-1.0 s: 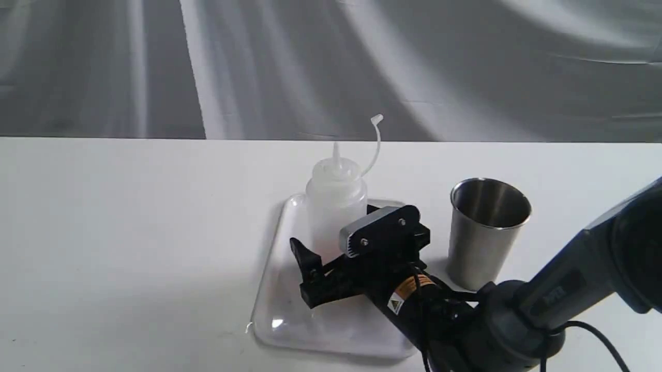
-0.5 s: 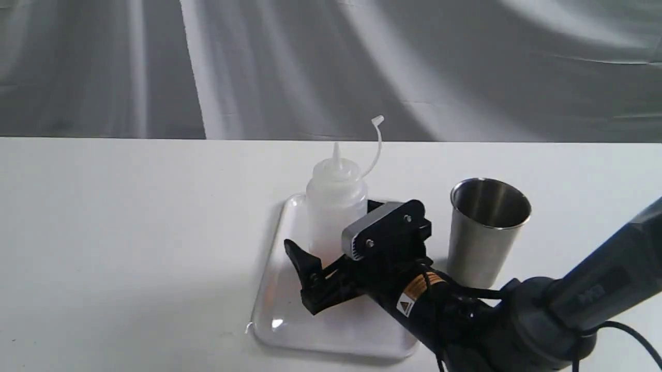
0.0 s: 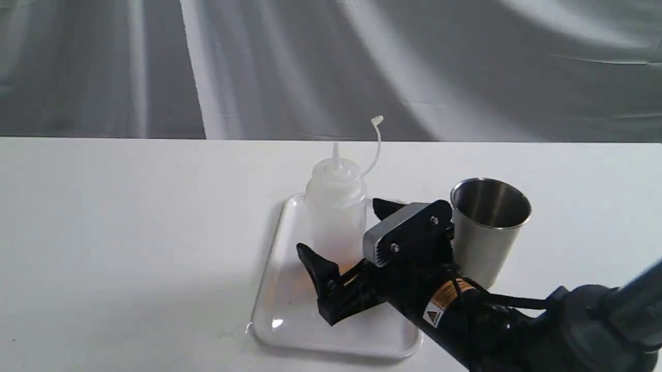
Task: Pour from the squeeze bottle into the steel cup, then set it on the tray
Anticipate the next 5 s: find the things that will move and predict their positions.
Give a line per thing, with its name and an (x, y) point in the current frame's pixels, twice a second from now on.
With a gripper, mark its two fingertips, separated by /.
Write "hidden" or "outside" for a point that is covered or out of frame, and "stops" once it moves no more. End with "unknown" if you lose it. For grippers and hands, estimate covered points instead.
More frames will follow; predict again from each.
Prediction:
robot's right gripper: (306, 250)/(377, 206) (338, 250)/(416, 198) (349, 299)/(423, 200) (431, 312)/(521, 181) (529, 354)/(614, 224) (581, 338)/(582, 337) (575, 354)/(575, 354) (586, 344)/(586, 344) outside outside outside

